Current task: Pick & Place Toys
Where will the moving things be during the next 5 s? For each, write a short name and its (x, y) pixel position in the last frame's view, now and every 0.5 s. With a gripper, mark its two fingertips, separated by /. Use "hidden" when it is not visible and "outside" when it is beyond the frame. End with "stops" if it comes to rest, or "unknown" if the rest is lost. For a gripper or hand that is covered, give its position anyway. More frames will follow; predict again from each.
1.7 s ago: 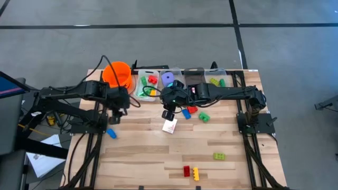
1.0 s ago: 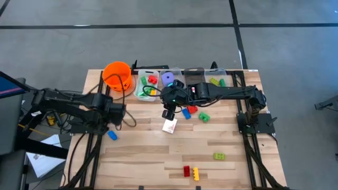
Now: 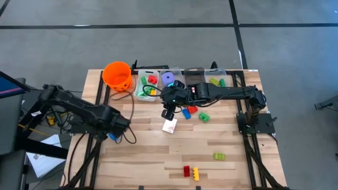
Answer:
blue toy brick: (112, 136) (112, 136) (112, 135) (112, 135) (112, 135) (112, 135) hidden (139, 122) (149, 82) hidden hidden
robot's left gripper: (114, 129)/(106, 137) (111, 129)/(104, 137) (117, 131)/(109, 139) (117, 131)/(109, 139) (116, 131)/(109, 139) (115, 131)/(108, 138) (113, 133)/(110, 136) (138, 123)/(136, 127) (147, 82)/(149, 86) (144, 78)/(150, 84) (165, 97)/(165, 105)
robot's right gripper: (162, 102)/(164, 98) (162, 105)/(164, 100) (162, 107)/(164, 102) (162, 107)/(164, 103) (162, 107)/(164, 103) (162, 108)/(164, 104) (163, 106)/(165, 101) (163, 94)/(165, 89) (163, 90)/(165, 84) (167, 97)/(170, 92) (181, 104)/(185, 100)

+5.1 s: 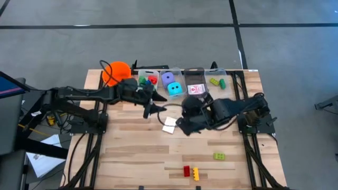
lime green toy brick: (219, 156) (219, 156) (219, 156) (219, 156) (219, 156) (219, 156) (219, 156) hidden hidden hidden (213, 90)
robot's left gripper: (167, 100)/(166, 108) (170, 108)/(169, 116) (170, 106)/(171, 111) (167, 111)/(169, 117) (167, 111)/(169, 117) (167, 111)/(169, 117) (167, 111)/(169, 117) (167, 112)/(169, 117) (168, 113)/(169, 119) (169, 104)/(171, 109) (171, 110)/(171, 117)
robot's right gripper: (183, 107)/(186, 103) (215, 111)/(219, 108) (227, 148)/(228, 144) (227, 159)/(229, 150) (224, 160)/(227, 147) (221, 162)/(223, 149) (219, 157)/(219, 152) (211, 126)/(213, 121) (219, 83)/(223, 81) (216, 77)/(220, 75) (212, 83)/(220, 80)

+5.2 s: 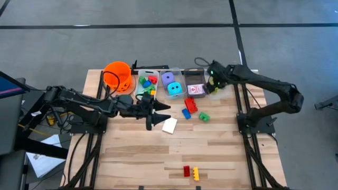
green toy brick: (204, 117) (204, 117) (204, 117) (204, 117) (204, 117) (204, 117) (204, 117) (204, 117) hidden (189, 102) (178, 97)
robot's left gripper: (171, 108)/(171, 116) (169, 90)/(172, 99) (169, 88)/(172, 96) (169, 88)/(172, 96) (168, 91)/(171, 98) (168, 90)/(171, 98) (168, 90)/(171, 98) (168, 90)/(171, 98) (168, 90)/(171, 98) (157, 82)/(160, 91) (163, 89)/(164, 98)
robot's right gripper: (208, 87)/(216, 83) (203, 107)/(208, 100) (201, 119)/(205, 111) (203, 121)/(208, 113) (203, 123)/(207, 115) (203, 122)/(208, 114) (200, 121)/(205, 113) (206, 123)/(210, 118) (200, 119)/(203, 114) (190, 108)/(193, 103) (176, 106)/(178, 101)

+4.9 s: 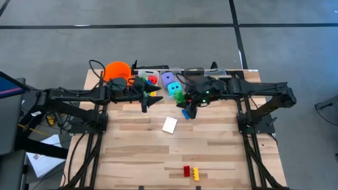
green toy brick: (179, 97) (173, 100) (172, 98) (171, 98) (170, 97) (170, 97) (159, 88) (147, 79) hidden hidden hidden
robot's left gripper: (161, 89)/(163, 97) (168, 88)/(169, 96) (168, 89)/(168, 97) (171, 92)/(171, 101) (174, 91)/(174, 99) (174, 93)/(174, 98) (168, 89)/(169, 94) (144, 76)/(149, 79) (140, 69)/(148, 75) (160, 90)/(163, 98) (161, 96)/(164, 104)
robot's right gripper: (177, 105)/(179, 100) (172, 107)/(173, 102) (170, 107)/(171, 101) (169, 106)/(171, 101) (168, 107)/(170, 101) (168, 108)/(170, 101) (169, 107)/(171, 100) (170, 108)/(172, 102) (171, 111)/(172, 104) (191, 104)/(196, 98) (192, 117)/(198, 113)

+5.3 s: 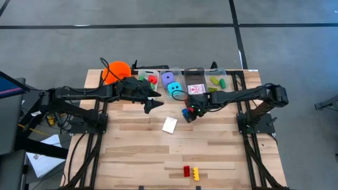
blue toy brick: (186, 113) (186, 113) (185, 113) (185, 112) (185, 112) (184, 113) (184, 113) (185, 113) (189, 121) (190, 125) (190, 126)
robot's right gripper: (189, 117)/(194, 114) (185, 121)/(194, 116) (185, 122)/(194, 117) (181, 119)/(190, 114) (184, 117)/(193, 113) (186, 117)/(195, 113) (182, 117)/(190, 113) (186, 117)/(194, 113) (196, 122)/(204, 117) (184, 122)/(192, 116) (187, 129)/(196, 125)

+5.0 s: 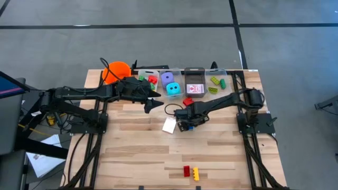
blue toy brick: (190, 126) (190, 126) hidden hidden hidden (166, 98) (166, 98) stops
robot's left gripper: (161, 96)/(164, 104) (158, 99)/(160, 107) (158, 98)/(160, 106) (159, 94)/(162, 98) (161, 94)/(163, 93) (162, 92)/(162, 92) (154, 88)/(152, 89) (154, 89)/(157, 87) (161, 97)/(163, 96) (164, 102)/(166, 101) (165, 103)/(166, 102)
robot's right gripper: (187, 129)/(196, 125) (188, 130)/(196, 128) (186, 124)/(190, 122) (177, 105)/(181, 101) (172, 104)/(174, 99) (172, 105)/(174, 100) (172, 105)/(174, 100) (169, 106)/(172, 101) stops

